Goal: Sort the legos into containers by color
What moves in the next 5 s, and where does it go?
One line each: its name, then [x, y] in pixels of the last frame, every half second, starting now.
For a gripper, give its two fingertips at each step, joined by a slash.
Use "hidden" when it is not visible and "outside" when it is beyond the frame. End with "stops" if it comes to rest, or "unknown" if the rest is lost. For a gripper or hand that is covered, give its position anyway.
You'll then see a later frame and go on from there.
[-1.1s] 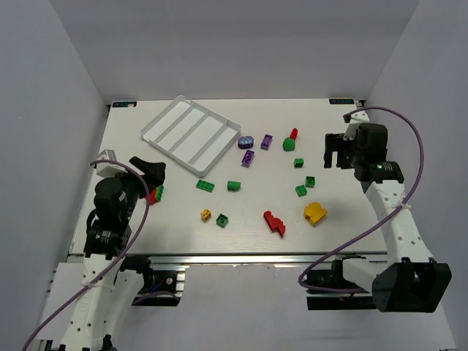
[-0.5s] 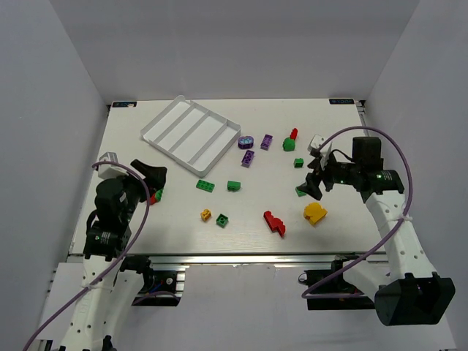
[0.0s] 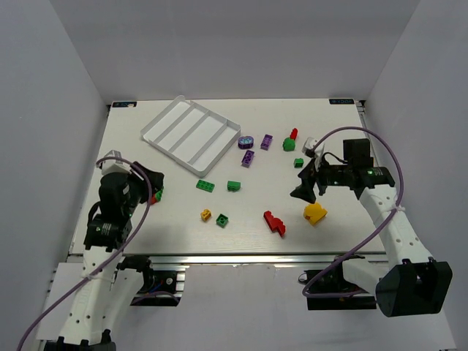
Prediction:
joined green and red lego piece: [154, 194] [154, 194] [154, 194] [155, 194] [161, 190] [183, 169] [212, 157] [223, 155] stops
robot's left gripper: [149, 182]/[161, 173] [142, 195]/[164, 183] [141, 195]/[164, 190] [144, 195]/[165, 193] [144, 196]/[164, 194] [151, 196]/[166, 194] [185, 170]/[193, 160] [221, 165]/[221, 152] [226, 160]/[224, 146] stops
robot's right gripper: [290, 193]/[298, 176] [287, 195]/[295, 179] [285, 192]/[293, 177] [285, 190]/[293, 175] [285, 189]/[293, 174] [285, 189]/[292, 174] [269, 185]/[279, 174] [233, 179]/[246, 162] [226, 166]/[242, 152] [221, 165]/[238, 151] [219, 160]/[233, 148]

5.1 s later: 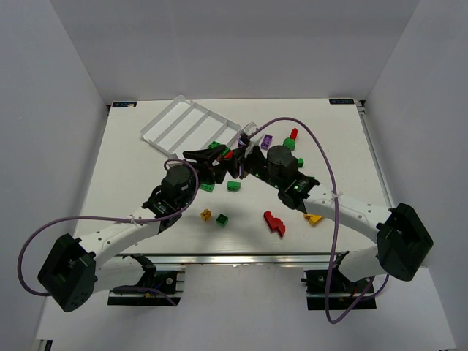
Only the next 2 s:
joined green and red lego piece: [221, 152] [238, 151] [249, 156] [248, 167] [246, 169]
robot's left gripper: [229, 159]/[225, 145] [218, 165]/[212, 147] [214, 152]/[224, 140] [227, 167]/[232, 155] [230, 166]/[231, 154]
robot's right gripper: [220, 159]/[227, 153] [235, 149]/[241, 143] [249, 170]/[252, 162] [249, 172]/[251, 165] [245, 175]/[247, 167]

